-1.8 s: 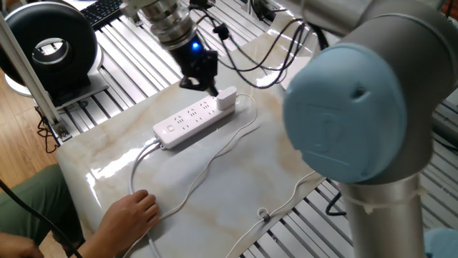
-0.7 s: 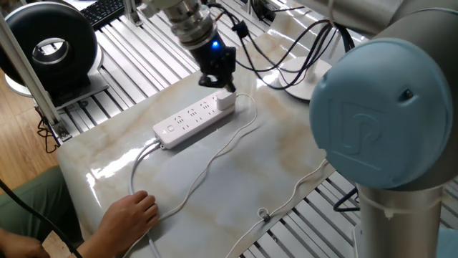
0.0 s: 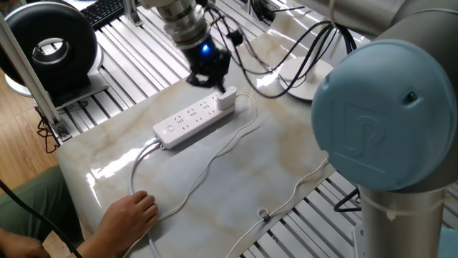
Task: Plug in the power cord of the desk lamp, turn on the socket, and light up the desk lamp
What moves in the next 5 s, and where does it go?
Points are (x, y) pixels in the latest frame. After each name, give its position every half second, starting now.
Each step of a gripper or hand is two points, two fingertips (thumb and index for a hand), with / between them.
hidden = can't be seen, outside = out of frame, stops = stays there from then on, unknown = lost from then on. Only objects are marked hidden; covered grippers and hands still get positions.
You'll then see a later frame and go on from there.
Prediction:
human hand on the right: (133, 196)/(147, 191) (133, 196)/(147, 191) (132, 193)/(146, 188) (134, 190)/(148, 185) (180, 160)/(196, 154) (237, 122)/(255, 116) (284, 90)/(303, 85) (292, 83)/(309, 78) (300, 75)/(315, 71) (306, 70)/(319, 67) (307, 70)/(321, 67)
human hand on the left: (43, 248)/(49, 256) (42, 248)/(48, 256) (46, 223)/(54, 215) (86, 186)/(92, 170) outside outside outside outside outside outside outside
gripper: (221, 92)/(221, 92) (241, 66)/(241, 66) (259, 54)/(260, 54) (265, 60)/(265, 59) (266, 64)/(266, 64) (276, 62)/(276, 62) (286, 62)/(287, 62) (290, 61)/(290, 61) stops

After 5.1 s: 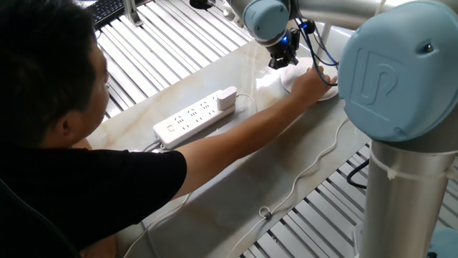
human hand on the right: (308, 70)/(321, 67) (308, 71)/(321, 68) (308, 72)/(321, 70) (307, 81)/(320, 78) (303, 90)/(316, 85) (282, 105)/(294, 99) (256, 126)/(268, 121) (235, 156)/(247, 151) (227, 165)/(241, 160) (222, 169)/(237, 164) (218, 173)/(233, 167)
gripper: (292, 63)/(292, 63) (295, 65)/(295, 64) (295, 66)/(295, 66) (293, 69)/(293, 69) (292, 73)/(292, 73) (291, 76)/(291, 76) (293, 76)/(293, 76) (287, 77)/(287, 77) (268, 80)/(268, 80) (248, 82)/(248, 82) (239, 72)/(240, 72)

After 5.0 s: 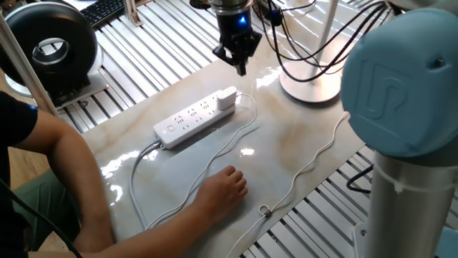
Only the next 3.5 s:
human hand on the right: (218, 173)/(233, 167) (218, 173)/(233, 167) (218, 172)/(233, 166) (159, 176)/(174, 169) (99, 180)/(114, 173) (92, 183)/(105, 176) stops
human hand on the left: (74, 242)/(87, 253) (75, 240)/(88, 251) (82, 236)/(96, 242) (57, 241)/(68, 249) (33, 246)/(40, 256) stops
gripper: (241, 75)/(242, 75) (230, 60)/(230, 60) (221, 57)/(222, 57) (215, 59)/(215, 59) (206, 64)/(207, 64) (188, 65)/(188, 64) (181, 67)/(181, 67) (178, 68)/(178, 68)

